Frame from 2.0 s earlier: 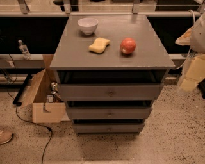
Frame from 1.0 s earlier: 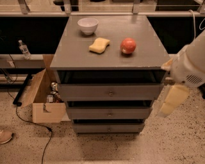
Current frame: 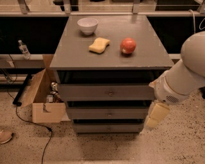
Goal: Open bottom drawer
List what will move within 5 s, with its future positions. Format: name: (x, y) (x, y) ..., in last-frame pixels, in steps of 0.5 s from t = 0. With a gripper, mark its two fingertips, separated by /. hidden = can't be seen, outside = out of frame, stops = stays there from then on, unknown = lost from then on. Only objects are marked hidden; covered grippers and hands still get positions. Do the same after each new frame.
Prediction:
robot gripper: (149, 85)/(147, 129) (139, 95)/(140, 136) (129, 103)/(131, 140) (128, 105)/(130, 141) (125, 111)/(129, 144) (124, 116)/(129, 146) (123, 120)/(130, 149) (124, 123)/(131, 150) (126, 125)/(132, 152) (126, 125)/(131, 151) (127, 125)/(132, 150)

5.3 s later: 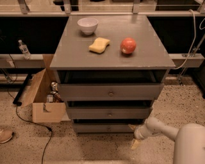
robot gripper: (129, 125)/(133, 149) (130, 123)/(132, 147) (129, 121)/(131, 144) (128, 120)/(129, 143) (126, 120)/(126, 139) (127, 125)/(127, 134) (127, 128)/(127, 133) (127, 129)/(127, 134) (127, 129)/(127, 135) (127, 127)/(128, 139) (127, 124)/(128, 144)

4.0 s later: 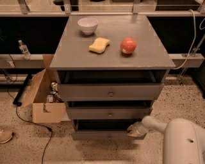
grey drawer with knob: (109, 130) (109, 130) (109, 130) (109, 130) (109, 130) (109, 132) (109, 135) (110, 137) (110, 139) (109, 140) (110, 142)
robot gripper: (127, 129)/(127, 135) (127, 127)/(128, 139) (127, 124)/(128, 144) (126, 122)/(129, 147) (125, 128)/(128, 147) (126, 132)/(127, 142) (127, 136)/(128, 144) (128, 140)/(129, 149) (128, 143)/(129, 152) (128, 146)/(129, 155) (129, 149)/(130, 158)

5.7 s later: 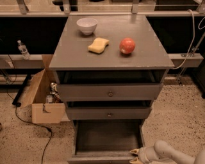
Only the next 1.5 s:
robot gripper: (130, 152)/(129, 162) (130, 152)/(129, 162) (132, 145)/(134, 163) (135, 139)/(138, 163)

